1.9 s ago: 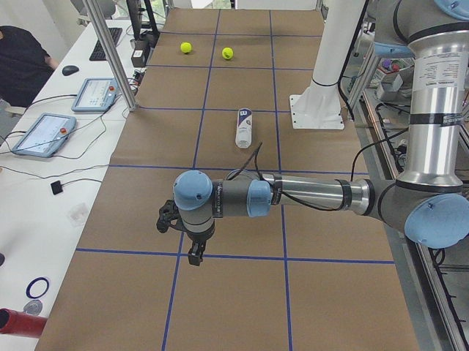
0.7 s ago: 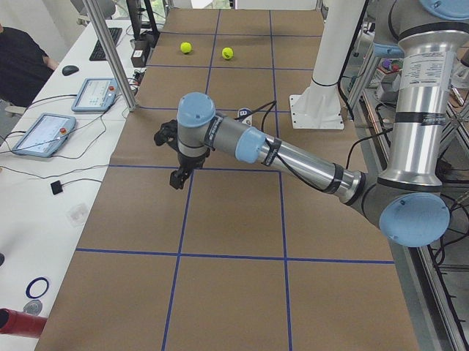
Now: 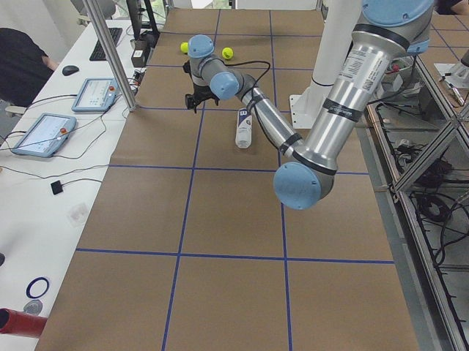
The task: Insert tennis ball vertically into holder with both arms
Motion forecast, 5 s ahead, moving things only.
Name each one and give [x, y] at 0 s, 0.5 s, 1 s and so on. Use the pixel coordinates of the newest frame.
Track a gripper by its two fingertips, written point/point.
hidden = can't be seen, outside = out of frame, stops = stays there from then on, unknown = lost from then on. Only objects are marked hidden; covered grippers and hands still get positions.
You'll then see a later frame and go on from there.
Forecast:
white and blue tennis ball can: [244, 128] [244, 128] [244, 128] [244, 128] [244, 128] [244, 128] [244, 128] [243, 124] [240, 114] [237, 105] [231, 85]
robot's left gripper: [198, 110]/[217, 104] [217, 88]/[235, 86] [229, 96]/[247, 96] [235, 104]/[251, 105] [234, 108]/[251, 110] [236, 110]/[252, 112] [236, 113]/[252, 114] [236, 114]/[252, 116] [237, 114]/[250, 115] [232, 99]/[246, 100] [221, 68]/[234, 68]

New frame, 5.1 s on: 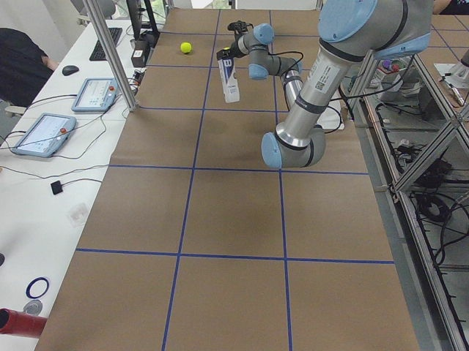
white and blue tennis ball can: [229, 78] [221, 80] [218, 84] [218, 90] [218, 96] [218, 98] stops
robot's left gripper: [219, 59]/[231, 58] [210, 58]/[221, 53] [207, 79]/[218, 72] [210, 83]/[221, 75] [210, 84]/[221, 76] [210, 85]/[221, 78] [210, 85]/[221, 78] [210, 86]/[223, 77] [208, 76]/[222, 67] [211, 75]/[225, 67] [224, 107]/[238, 97]

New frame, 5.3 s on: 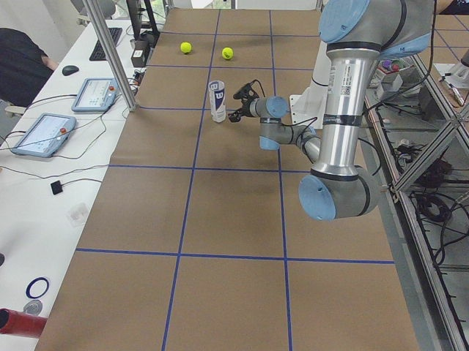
yellow tennis ball with logo: [227, 53] [227, 53] [227, 53] [227, 53] [227, 53] [227, 53] [226, 53] [223, 51] [219, 49] [215, 48] [210, 47]
robot's left gripper: [230, 115]/[242, 103] [229, 119]/[240, 106] [228, 120]/[239, 108] [228, 124]/[238, 112] [227, 125]/[238, 113] [227, 125]/[238, 113] [227, 125]/[238, 113] [227, 125]/[238, 113] [227, 124]/[237, 112] [218, 117]/[228, 107] [215, 117]/[226, 108]
robot's right gripper: [226, 3]/outside [225, 8]/[224, 2] [224, 26]/[224, 22] [225, 45]/[225, 39] [225, 54]/[225, 48] [226, 56]/[226, 50] [227, 58]/[226, 52] [227, 59]/[227, 54] [220, 54]/[219, 50] [212, 52]/[211, 49] [209, 51]/[209, 49]

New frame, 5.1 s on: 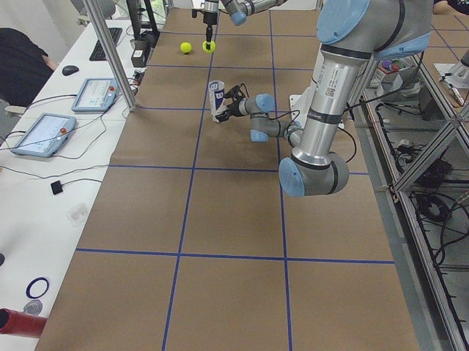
yellow tennis ball with logo: [209, 47] [209, 47] [209, 47] [209, 48] [210, 48] [210, 48] [211, 48] [211, 49] [210, 50] [213, 55] [217, 62]
robot's right gripper: [208, 51]/[208, 48] [208, 51]/[209, 49] [209, 52]/[209, 50] [209, 52]/[209, 50] [209, 52]/[209, 50] [210, 52]/[210, 50] [211, 52]/[211, 50] [210, 52]/[210, 51] [210, 54]/[210, 52] [211, 56]/[211, 54] [218, 68]/[218, 66]

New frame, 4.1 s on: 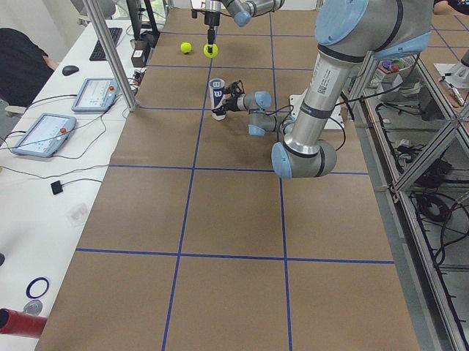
yellow tennis ball with logo: [210, 50] [214, 57] [218, 64] [221, 70] [219, 72] [217, 74] [217, 74] [217, 84] [218, 98] [218, 110] [218, 110]
robot's right gripper: [210, 54]/[210, 53] [212, 57]/[212, 56] [220, 71]/[220, 69] [220, 75]/[219, 72] [216, 77]/[216, 74] [216, 79]/[216, 76] [216, 79]/[216, 76] [215, 80]/[215, 77] [214, 81]/[214, 78] [214, 79]/[214, 75] [203, 68]/[204, 64]

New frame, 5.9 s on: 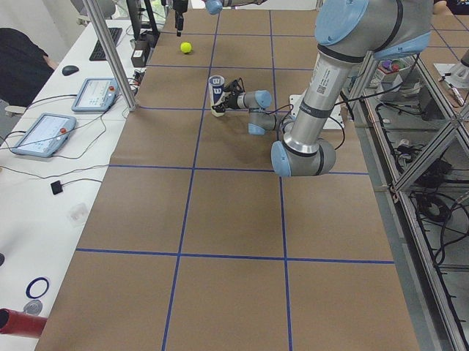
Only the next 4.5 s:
yellow tennis ball: [186, 48] [186, 48] [186, 48] [186, 48] [186, 48] [184, 46] [180, 43] [178, 42] [191, 51] [203, 60]
robot's right gripper: [178, 37]/[176, 29] [181, 38]/[177, 31] [185, 45]/[181, 37] [185, 48]/[181, 40] [187, 51]/[183, 43] [186, 51]/[183, 45] [174, 38]/[173, 33] [179, 45]/[180, 43] [195, 53]/[196, 50] [203, 62]/[203, 59]

